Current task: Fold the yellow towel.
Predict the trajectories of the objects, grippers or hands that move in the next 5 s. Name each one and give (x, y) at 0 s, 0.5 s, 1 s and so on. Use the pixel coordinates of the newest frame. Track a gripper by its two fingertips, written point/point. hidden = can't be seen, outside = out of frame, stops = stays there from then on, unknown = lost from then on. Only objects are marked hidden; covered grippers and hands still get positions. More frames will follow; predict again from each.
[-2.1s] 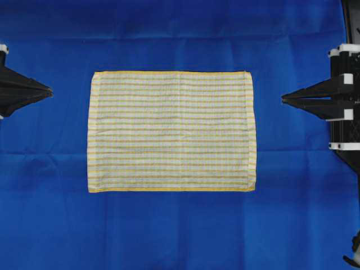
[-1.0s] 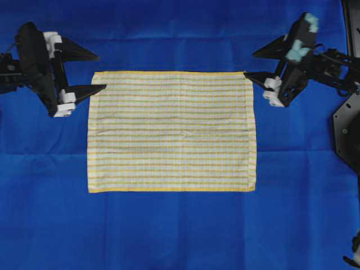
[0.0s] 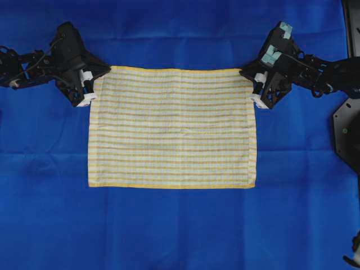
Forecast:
yellow checked towel: (173, 128) (172, 127) (172, 125) (172, 132) (172, 146) (172, 150) stops
robot's left gripper: (105, 69)/(106, 72) (101, 68)/(103, 70) (102, 63)/(103, 66) (100, 81)/(101, 84) (99, 128)/(99, 131) (96, 161)/(96, 164) (98, 163)/(98, 167) (99, 153)/(95, 181) (103, 126)/(102, 152) (101, 109)/(103, 132) (101, 124)/(101, 127)
robot's right gripper: (244, 73)/(247, 70) (244, 70)/(247, 66) (245, 66)/(247, 63) (249, 87)/(251, 83) (248, 134)/(250, 129) (251, 160)/(252, 155) (251, 169)/(251, 164) (246, 186)/(248, 165) (246, 155)/(252, 128) (245, 134)/(255, 110) (246, 130)/(248, 124)

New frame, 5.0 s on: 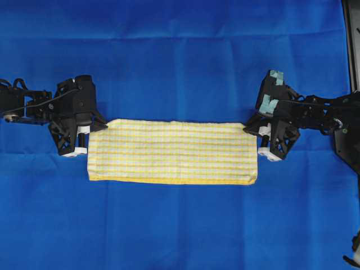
yellow checked towel: (173, 152) (171, 147) (172, 127) (179, 118) (187, 109) (194, 100) (207, 101) (216, 102) (209, 105) (197, 108) (185, 112)
robot's left gripper: (101, 123)/(101, 127) (100, 122)/(100, 125) (97, 112)/(97, 115) (95, 107)/(95, 111) (120, 139)/(120, 143) (158, 170)/(157, 174) (210, 182)/(209, 186) (235, 181)/(234, 185) (237, 179)/(236, 183) (192, 176)/(191, 180) (175, 183)/(174, 186)
robot's right gripper: (245, 131)/(249, 123) (244, 128)/(245, 124) (252, 119)/(253, 115) (251, 113)/(252, 109) (239, 62)/(242, 58) (229, 27)/(232, 23) (217, 13)/(220, 10) (226, 12)/(229, 8) (225, 16)/(228, 13) (181, 21)/(183, 18) (169, 30)/(172, 26)

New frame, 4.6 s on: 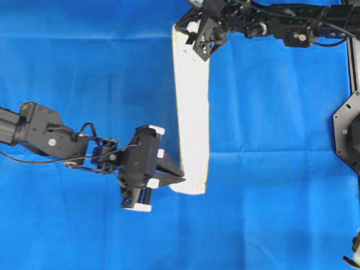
yellow checked towel: (192, 110) (183, 113) (174, 116) (169, 118) (169, 118) (169, 118) (169, 118) (169, 117) (169, 115) (170, 109) (169, 106)
robot's left gripper: (184, 178)/(183, 182) (174, 183)/(174, 187) (171, 171)/(165, 204) (133, 134)/(130, 163) (115, 94)/(115, 124) (118, 81)/(121, 116) (136, 38)/(146, 69) (141, 31)/(153, 57) (147, 38)/(150, 44) (150, 35)/(152, 39) (149, 29)/(151, 32)
robot's right gripper: (176, 23)/(178, 19) (169, 30)/(171, 27) (152, 39)/(166, 17) (179, 37)/(194, 13) (214, 70)/(226, 43) (213, 73)/(225, 45) (198, 40)/(215, 17) (186, 46)/(203, 26) (191, 42)/(198, 36) (192, 38)/(196, 35) (193, 31)/(197, 28)

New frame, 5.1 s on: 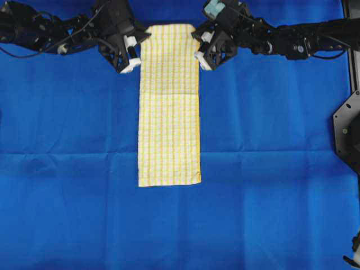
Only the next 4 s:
yellow checked towel: (169, 105) (169, 124) (169, 136) (169, 144) stops
robot's left gripper: (148, 32)/(150, 36) (147, 83)/(148, 87) (146, 146)/(146, 150) (144, 165)/(144, 170) (143, 167)/(143, 171) (139, 158)/(136, 179) (105, 144)/(100, 168) (65, 124)/(58, 149) (44, 111)/(39, 135)
robot's right gripper: (193, 33)/(197, 30) (196, 82)/(199, 78) (198, 136)/(200, 131) (193, 155)/(195, 150) (191, 164)/(193, 159) (184, 177)/(192, 146) (228, 162)/(229, 128) (274, 150)/(270, 115) (286, 148)/(282, 114)

